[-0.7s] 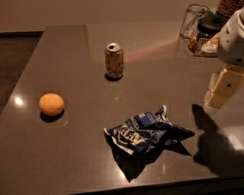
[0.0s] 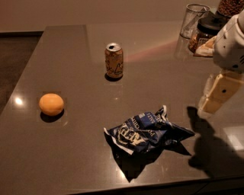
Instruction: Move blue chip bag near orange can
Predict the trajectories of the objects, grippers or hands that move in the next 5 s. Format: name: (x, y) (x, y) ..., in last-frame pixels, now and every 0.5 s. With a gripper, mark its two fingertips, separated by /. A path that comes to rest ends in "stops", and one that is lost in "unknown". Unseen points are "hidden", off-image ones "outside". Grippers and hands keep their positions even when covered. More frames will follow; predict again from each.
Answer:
blue chip bag: (147, 132) (147, 132) (147, 132) (147, 132) (147, 132) (147, 118) (147, 104) (146, 92) (144, 83) (141, 75) (137, 73)
robot gripper: (203, 115)/(197, 52) (183, 130)/(176, 66) (164, 145)/(154, 80) (158, 148)/(148, 89) (153, 150)/(143, 99) (151, 130)/(144, 94) (149, 110)/(145, 89) (147, 94)/(145, 83) (145, 84)/(143, 74) (143, 77)/(141, 68) (139, 75)/(137, 66)

